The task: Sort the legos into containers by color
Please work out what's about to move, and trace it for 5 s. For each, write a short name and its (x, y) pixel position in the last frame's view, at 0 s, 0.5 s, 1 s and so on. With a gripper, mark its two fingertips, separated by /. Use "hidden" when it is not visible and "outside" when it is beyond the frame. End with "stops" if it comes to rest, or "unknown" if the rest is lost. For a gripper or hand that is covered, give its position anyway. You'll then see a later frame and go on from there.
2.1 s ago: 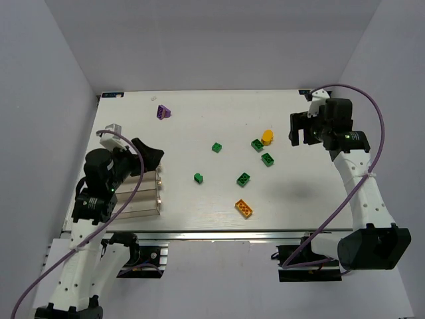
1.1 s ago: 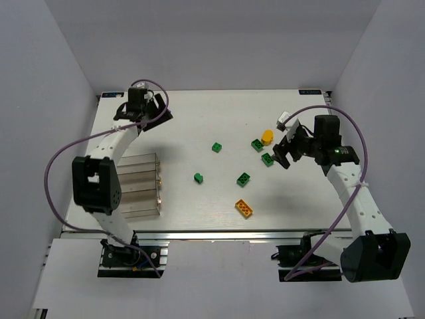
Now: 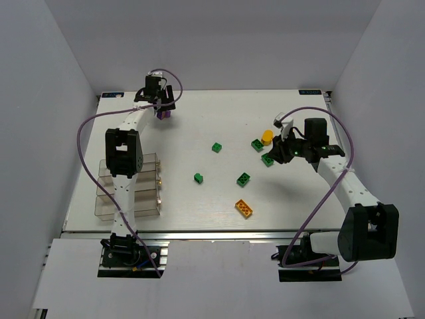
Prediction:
purple sloped lego brick: (162, 112) hidden (163, 112) (163, 112) (163, 112) (163, 112) (164, 111) (171, 112) (189, 124) (206, 148) (209, 153)
purple flower lego piece: (167, 113) hidden (169, 112) (169, 112) (169, 112) (169, 112) (170, 111) (177, 111) (194, 122) (211, 146) (214, 151)
robot's left gripper: (157, 108)/(172, 106) (160, 116)/(174, 120) (151, 103)/(166, 108) (155, 100)/(169, 105) (153, 106)/(166, 110) (156, 109)/(168, 113) (159, 109)/(165, 111) (167, 115)/(172, 116) (195, 127)/(198, 129) (206, 146)/(210, 152) (212, 154)/(216, 160)
robot's right gripper: (267, 154)/(271, 151) (268, 154)/(271, 151) (268, 155)/(272, 151) (267, 155)/(272, 151) (267, 155)/(272, 150) (267, 155)/(273, 150) (268, 155)/(273, 150) (266, 155)/(273, 150) (246, 138)/(252, 138) (226, 140)/(229, 150) (219, 143)/(220, 152)

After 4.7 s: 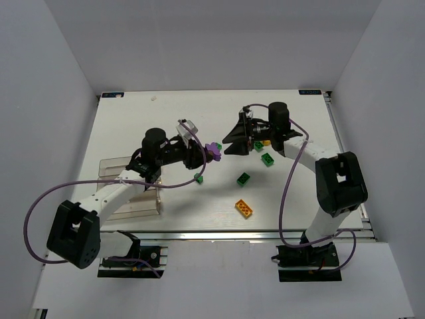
purple sloped lego brick: (208, 153) (209, 152) (210, 152) (212, 149) (201, 149) hidden hidden hidden (140, 167) stops
purple flower lego piece: (213, 152) (214, 151) (215, 150) (218, 148) (221, 143) (224, 141) (220, 142) (216, 143) (190, 147) (155, 149) (142, 160)
robot's left gripper: (208, 151)/(212, 157) (212, 155)/(216, 161) (210, 151)/(215, 157) (213, 147)/(218, 153) (205, 149)/(210, 154) (165, 158)/(173, 157) (138, 161)/(145, 157) (132, 168)/(143, 160) (132, 154)/(132, 154) (113, 145)/(125, 136) (116, 151)/(131, 142)
robot's right gripper: (222, 141)/(223, 151) (219, 145)/(221, 154) (219, 149)/(223, 157) (218, 148)/(219, 153) (217, 145)/(218, 149) (222, 144)/(225, 147) (222, 150)/(226, 151) (217, 150)/(220, 149) (196, 158)/(197, 154) (152, 158)/(154, 153) (145, 162)/(148, 157)

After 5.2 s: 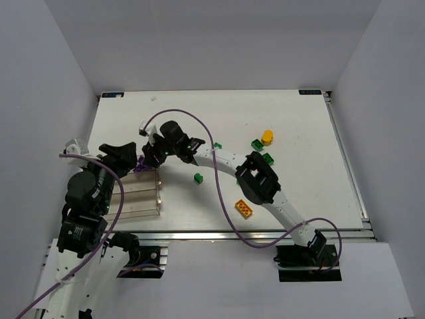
small green lego brick: (199, 178) (199, 178) (199, 178) (199, 178) (199, 178) hidden hidden (143, 184) (145, 188) stops
green square lego brick: (244, 179) (244, 179) (244, 179) (244, 179) (244, 179) (244, 179) (244, 179) (244, 179) (244, 179) (243, 180) (215, 170)
robot's left gripper: (118, 150)/(134, 142) (150, 144)/(150, 144) (180, 168)/(192, 159) (193, 179)/(207, 172) (196, 179)/(202, 176) (178, 162)/(183, 159) (142, 180)/(147, 177) (132, 182)/(145, 176) (141, 170)/(161, 160) (145, 169)/(165, 158) (143, 169)/(161, 158)
robot's right gripper: (143, 163)/(147, 155) (152, 148)/(152, 148) (223, 141)/(231, 138) (249, 141)/(252, 141) (252, 142)/(255, 141) (253, 147)/(253, 147) (250, 152)/(251, 151) (244, 161)/(254, 152) (247, 191)/(250, 175) (247, 188)/(239, 173) (235, 178)/(231, 172)

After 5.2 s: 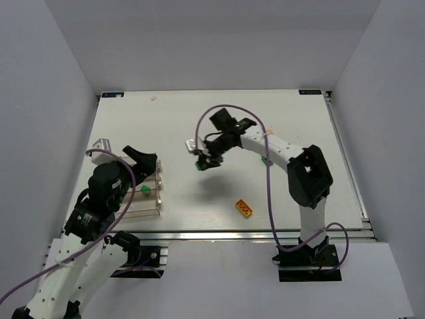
green square lego brick: (201, 164) (149, 181) (146, 185) (146, 185) (146, 185) hidden hidden hidden (146, 185) hidden (146, 185)
robot's left gripper: (137, 166)/(154, 155) (128, 162)/(142, 150) (130, 160)/(144, 149) (169, 153)/(170, 153) (195, 156)/(210, 150) (209, 147)/(226, 142) (214, 152)/(219, 152) (205, 152)/(221, 151) (212, 146)/(224, 145) (203, 153)/(211, 153) (157, 164)/(165, 160)
robot's right gripper: (201, 170)/(198, 163) (147, 184)/(148, 178) (138, 176)/(144, 168) (171, 148)/(171, 148) (232, 127)/(241, 125) (251, 131)/(261, 130) (255, 132)/(264, 132) (256, 138)/(265, 138) (256, 138)/(265, 137) (260, 141)/(263, 140) (258, 155)/(268, 150)

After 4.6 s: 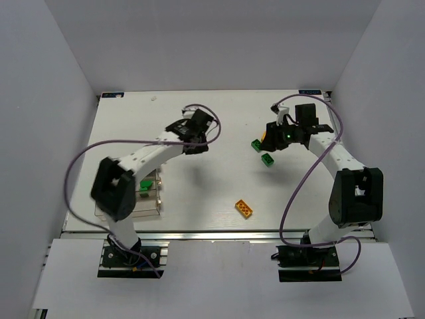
green square lego brick: (267, 159) (267, 159) (267, 159) hidden (252, 158) (209, 164) (154, 171) (151, 189) stops
robot's left gripper: (193, 150)/(201, 148) (148, 176)/(156, 172) (135, 185)/(143, 181) (132, 182)/(148, 173) (137, 167)/(150, 159) (137, 166)/(150, 157) (132, 164)/(145, 156) (132, 166)/(145, 158) (145, 168)/(153, 164) (153, 166)/(161, 162) (152, 169)/(160, 165)
robot's right gripper: (260, 148)/(266, 145) (259, 156)/(271, 150) (263, 156)/(279, 150) (263, 166)/(278, 158) (263, 163)/(268, 159) (199, 155)/(200, 149) (151, 178)/(153, 172) (140, 179)/(144, 169) (199, 143)/(203, 139) (241, 145)/(252, 135) (254, 145)/(262, 136)

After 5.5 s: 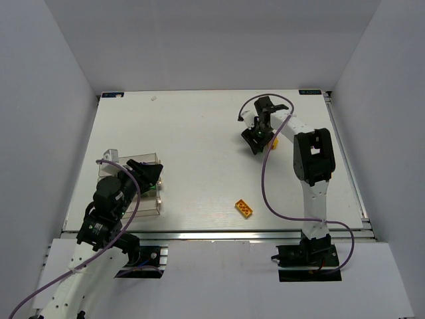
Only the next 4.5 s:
green square lego brick: hidden hidden (181, 166) (149, 177) hidden (142, 178) hidden (142, 178) (142, 178) hidden
orange rectangular lego brick: (244, 209) (244, 209) (244, 209) (244, 209) (244, 209) (244, 209) (244, 209) (244, 209) (244, 209) (220, 200)
robot's left gripper: (153, 169)/(161, 164) (152, 169)/(160, 164) (145, 159)/(153, 155) (137, 155)/(145, 152) (137, 157)/(145, 154) (181, 161)/(183, 160) (218, 182)/(231, 177) (238, 205)/(255, 200) (234, 211)/(248, 206) (223, 202)/(230, 199)
robot's right gripper: (255, 154)/(263, 146) (243, 159)/(249, 151) (174, 175)/(174, 164) (144, 181)/(148, 170) (138, 184)/(142, 169) (192, 139)/(192, 139) (259, 152)/(273, 147) (277, 145)/(293, 143) (285, 146)/(300, 145) (286, 152)/(298, 150)

